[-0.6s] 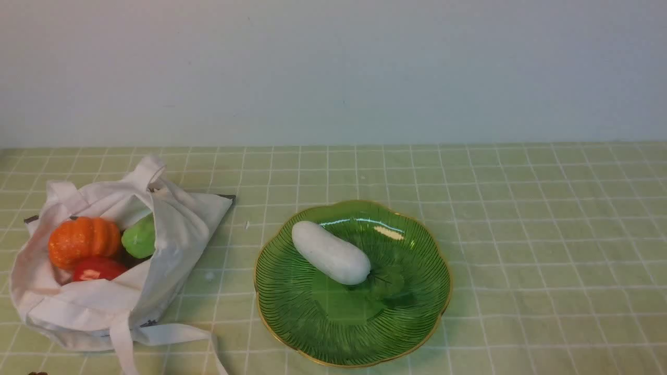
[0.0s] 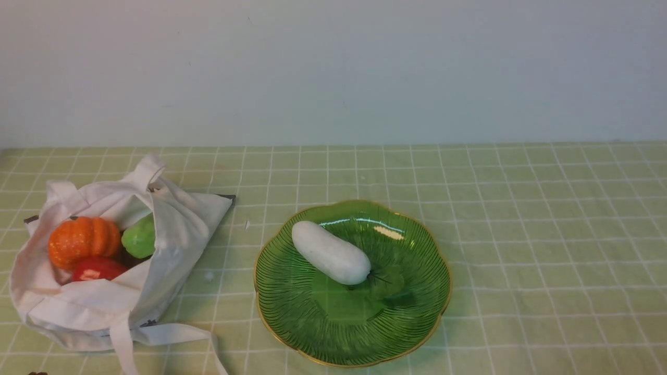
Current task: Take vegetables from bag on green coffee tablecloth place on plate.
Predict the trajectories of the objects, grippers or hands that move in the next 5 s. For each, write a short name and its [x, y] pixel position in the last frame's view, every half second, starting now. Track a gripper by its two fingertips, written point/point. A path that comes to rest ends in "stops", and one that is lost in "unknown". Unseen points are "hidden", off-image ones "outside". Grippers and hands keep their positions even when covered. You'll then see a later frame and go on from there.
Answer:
green gourd: [152, 229] [152, 229] [152, 229] [152, 229] [152, 229] [152, 229] [152, 229] [152, 229] [127, 217] [171, 234] [251, 271]
robot's left gripper: outside outside [39, 347]/[39, 347] outside [77, 253]/[77, 253] [108, 237]/[110, 237] [110, 228]/[147, 225] [132, 242]/[168, 235] [107, 224]/[140, 224] [101, 224]/[139, 224] [243, 293]/[273, 297]

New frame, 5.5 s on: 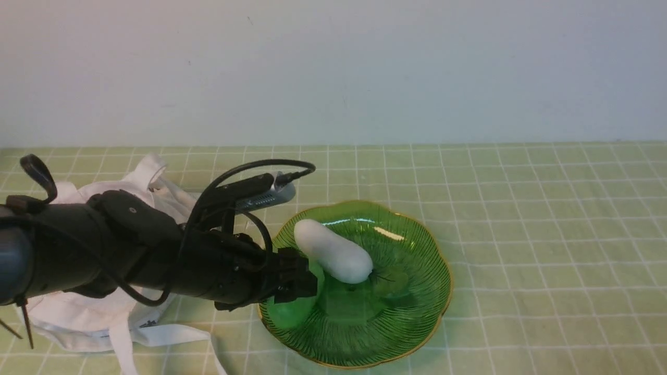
green gourd: [295, 294] [335, 294] stops
robot's left gripper: [279, 293]/[315, 287] [259, 273]/[278, 272] [131, 218]/[131, 218] [50, 301]/[51, 302] [6, 266]/[7, 267] outside outside stops

